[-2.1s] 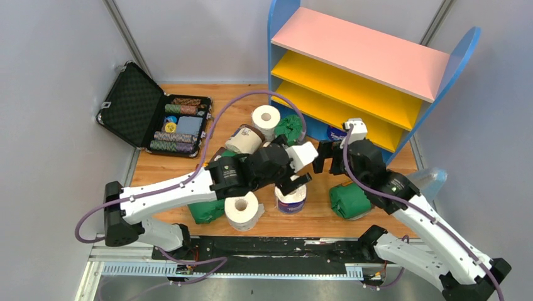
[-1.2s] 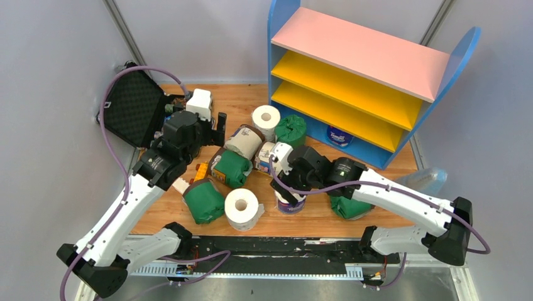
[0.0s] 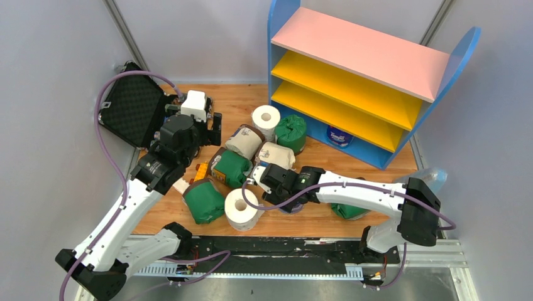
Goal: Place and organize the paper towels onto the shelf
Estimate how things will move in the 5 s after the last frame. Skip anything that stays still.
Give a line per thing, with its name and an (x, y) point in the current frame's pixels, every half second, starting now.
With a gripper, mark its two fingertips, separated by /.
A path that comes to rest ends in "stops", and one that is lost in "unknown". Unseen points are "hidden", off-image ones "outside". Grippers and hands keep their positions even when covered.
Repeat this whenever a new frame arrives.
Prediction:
blue-wrapped paper roll: (291, 198) (316, 180) (341, 162) (351, 164) (357, 162) (359, 160) (360, 160) (360, 160) (360, 160) hidden hidden
robot's right gripper: (284, 205)/(288, 195) (295, 189)/(299, 182) (330, 160)/(338, 157) (341, 162)/(349, 159) (346, 156)/(353, 154) (349, 153)/(356, 151) (353, 150)/(364, 148) (350, 154)/(362, 151) (351, 152)/(366, 156) (360, 169)/(370, 176) (359, 163)/(367, 169)

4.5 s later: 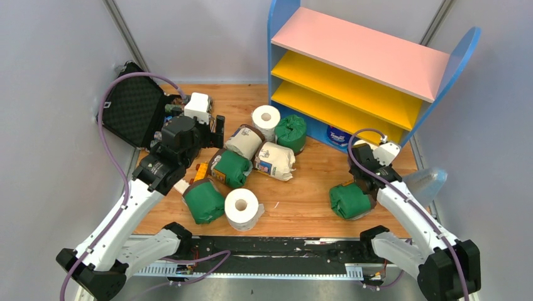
robot's left gripper: (194, 122)/(222, 127) (195, 122)/(222, 127) (195, 122)/(222, 127) (195, 122)/(222, 127) (195, 122)/(222, 127) (191, 125)/(219, 130) (182, 145)/(209, 148) (184, 148)/(211, 152) stops
robot's right gripper: (360, 169)/(370, 176) (360, 161)/(368, 167) (364, 154)/(372, 160) (364, 154)/(373, 160) (340, 154)/(354, 160) (303, 166)/(318, 167) (288, 166)/(301, 164) (277, 173)/(289, 171) (271, 166)/(283, 164) (270, 163)/(277, 162) (278, 164)/(284, 162)

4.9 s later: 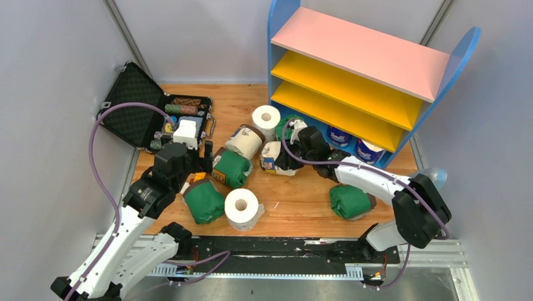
cream-wrapped paper roll: (279, 159) (295, 167) (310, 176) (311, 176) (311, 176) (311, 176) (311, 176) (311, 176) (311, 176) (309, 174) (307, 172)
robot's right gripper: (275, 163)/(281, 161) (300, 179)/(307, 175) (294, 180)/(308, 170) (306, 173)/(322, 166) (312, 166)/(318, 164) (308, 174)/(309, 174) (306, 166)/(309, 165) (306, 166)/(312, 165) (310, 173)/(315, 172) (311, 172)/(312, 172) (306, 165)/(307, 165)

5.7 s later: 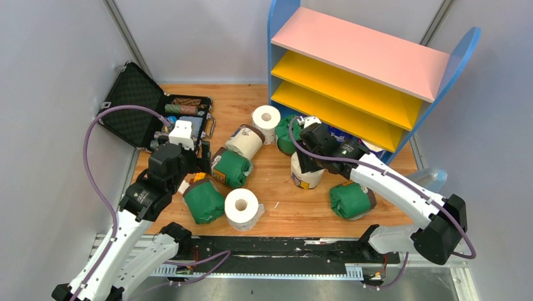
cream-wrapped paper roll: (306, 170) (306, 169) (306, 167) (306, 165) (307, 165) (310, 164) (317, 148) (325, 126) (325, 121) (329, 118) (337, 119)
robot's right gripper: (301, 166)/(311, 163) (293, 173)/(305, 167) (295, 172)/(308, 165) (296, 170)/(308, 162) (297, 168)/(309, 159) (297, 166)/(304, 161) (303, 160)/(308, 156) (317, 126)/(323, 122) (317, 123)/(322, 118) (321, 118)/(326, 113) (330, 113)/(339, 106)

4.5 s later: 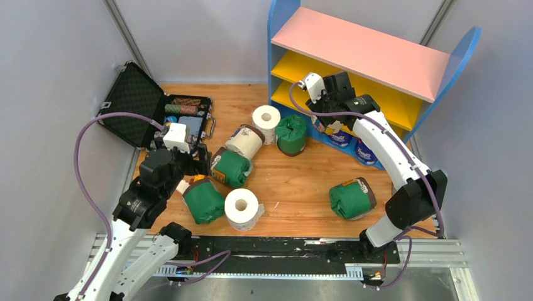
cream-wrapped paper roll: (329, 118) (338, 119) (341, 122) (345, 123) (348, 121) (352, 119) (363, 121) (369, 124) stops
robot's right gripper: (322, 117)/(327, 113) (331, 113)/(339, 106) (336, 117)/(348, 109) (335, 112)/(350, 103) (314, 123)/(325, 114) (328, 123)/(338, 116) (340, 122)/(351, 117) (345, 131)/(355, 125) (346, 132)/(356, 125) (363, 134)/(373, 128) (365, 133)/(374, 128)

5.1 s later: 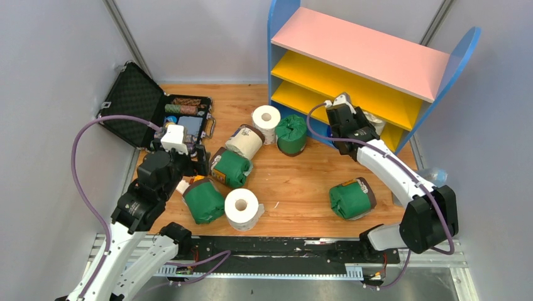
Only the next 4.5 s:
robot's left gripper: (183, 149)/(209, 152) (182, 149)/(209, 152) (182, 148)/(209, 152) (182, 148)/(209, 152) (188, 150)/(214, 152) (214, 152)/(236, 146) (223, 149)/(243, 139) (232, 148)/(250, 136) (236, 144)/(250, 129) (236, 144)/(251, 129)
robot's right gripper: (364, 132)/(372, 128) (354, 131)/(361, 127) (365, 125)/(371, 122) (335, 131)/(347, 124) (303, 138)/(322, 130) (316, 146)/(342, 141) (325, 145)/(351, 144) stops

